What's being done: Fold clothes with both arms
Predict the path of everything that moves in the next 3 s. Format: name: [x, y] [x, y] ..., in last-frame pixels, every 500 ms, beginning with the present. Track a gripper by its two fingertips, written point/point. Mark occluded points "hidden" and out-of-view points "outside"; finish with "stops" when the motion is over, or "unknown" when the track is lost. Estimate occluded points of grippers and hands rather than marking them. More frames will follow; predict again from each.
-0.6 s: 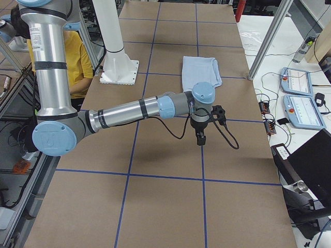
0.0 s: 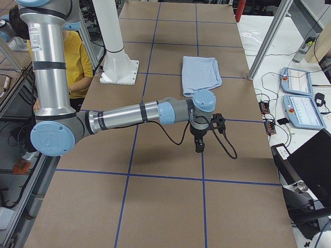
robot's right gripper: [194, 135]/[198, 151] [197, 139]/[200, 156] [196, 141]/[198, 158] [194, 146]/[196, 163] [194, 147]/[196, 164] [195, 146]/[198, 163] [195, 143]/[198, 160]

